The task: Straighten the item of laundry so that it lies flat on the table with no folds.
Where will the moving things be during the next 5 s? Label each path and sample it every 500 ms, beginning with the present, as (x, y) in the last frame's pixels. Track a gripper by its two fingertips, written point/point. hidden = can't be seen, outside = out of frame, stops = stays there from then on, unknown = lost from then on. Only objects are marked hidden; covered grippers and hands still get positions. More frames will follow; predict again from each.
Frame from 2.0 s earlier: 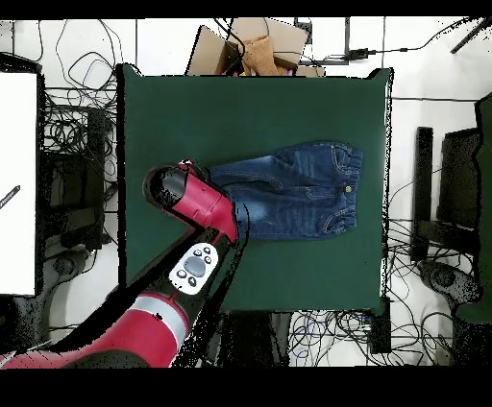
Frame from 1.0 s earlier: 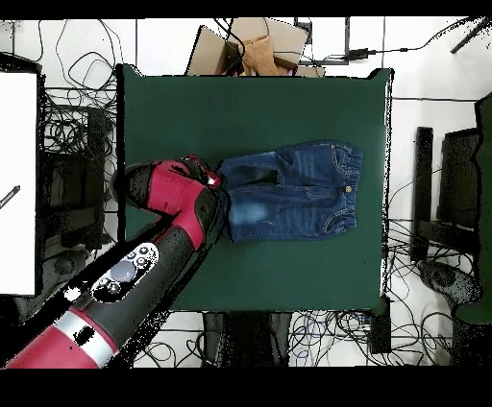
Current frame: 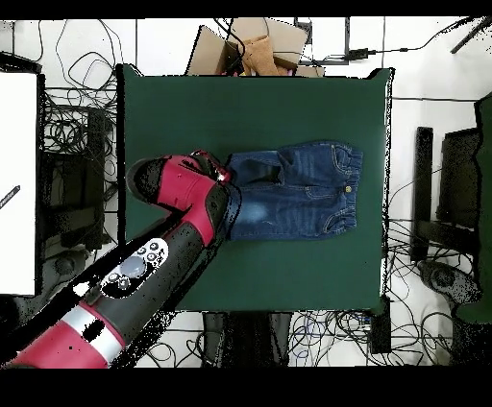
blue denim jeans: (284, 191) (284, 190) (282, 190) (281, 190) (278, 189) (276, 187) stops
gripper: (231, 167)/(231, 167) (225, 158)/(225, 158) (217, 156)/(217, 156) (212, 158)/(212, 158) (201, 158)/(201, 158) (202, 155)/(202, 155) (208, 147)/(208, 147) (206, 145)/(206, 145) (203, 146)/(203, 146) stops

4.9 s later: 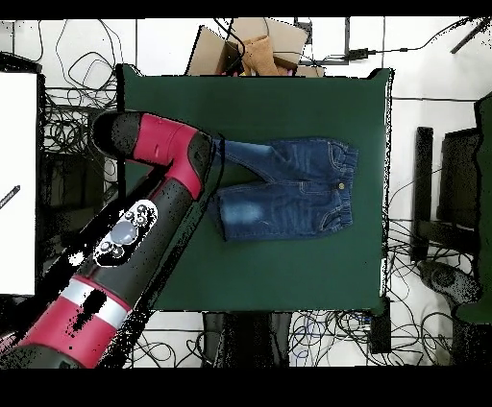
blue denim jeans: (274, 185) (268, 184) (263, 182) (263, 182) (261, 181) (259, 180) stops
gripper: (201, 146)/(201, 146) (193, 143)/(193, 143) (188, 140)/(188, 140) (188, 139)/(188, 139) (186, 138)/(186, 138) (184, 135)/(184, 135) (181, 135)/(181, 135) (181, 137)/(181, 137) (179, 132)/(184, 141) (177, 129)/(185, 143) (180, 126)/(188, 140)

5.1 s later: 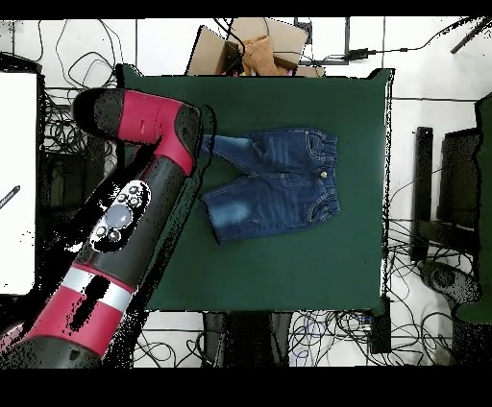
gripper: (183, 121)/(191, 135) (193, 100)/(202, 116) (206, 83)/(214, 101) (239, 86)/(249, 102) (259, 107)/(273, 118) (256, 114)/(271, 120) (241, 107)/(257, 113) (249, 106)/(265, 111) (262, 112)/(277, 116) (257, 126)/(273, 130) (249, 128)/(264, 131)

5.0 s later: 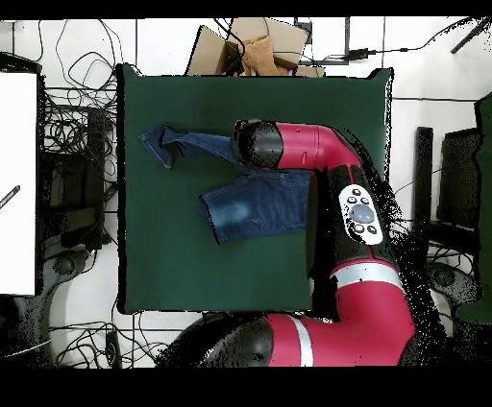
gripper: (249, 128)/(264, 131) (257, 131)/(272, 135) (272, 135)/(287, 139) (269, 134)/(284, 139) (271, 139)/(286, 142) (272, 140)/(287, 144) (272, 141)/(287, 144) (270, 143)/(285, 146) (276, 145)/(276, 145) (275, 143)/(275, 143) (276, 137)/(276, 137)

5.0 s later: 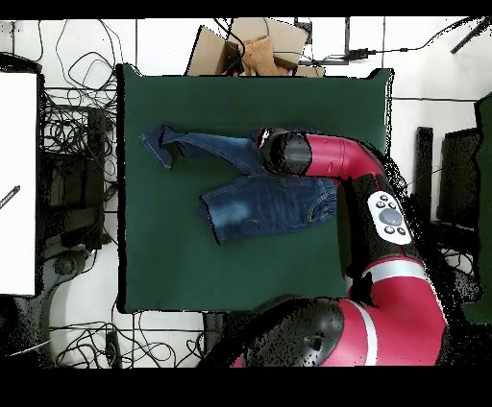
gripper: (276, 137)/(276, 137) (276, 133)/(276, 133) (284, 127)/(284, 127) (293, 126)/(293, 126) (290, 131)/(290, 131) (280, 141)/(280, 141) (281, 145)/(281, 145) (284, 140)/(284, 140) (285, 138)/(285, 138) (285, 138)/(285, 138) (292, 140)/(292, 140)

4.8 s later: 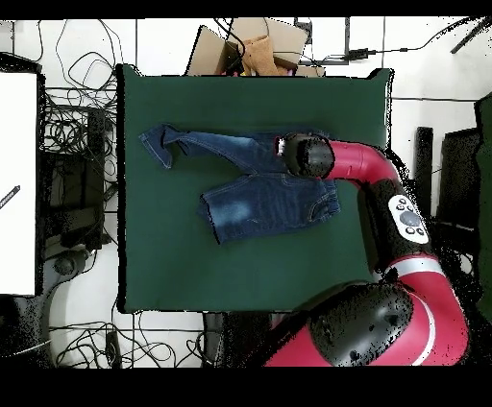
blue denim jeans: (258, 179) (263, 178) (269, 178) stops
gripper: (288, 140)/(288, 140) (302, 142)/(302, 142) (319, 145)/(319, 145) (320, 145)/(320, 145) (318, 145)/(318, 145) (306, 150)/(306, 150) (290, 152)/(290, 152) (277, 154)/(277, 154) (270, 157)/(270, 157) (270, 157)/(270, 157) (269, 161)/(269, 161)

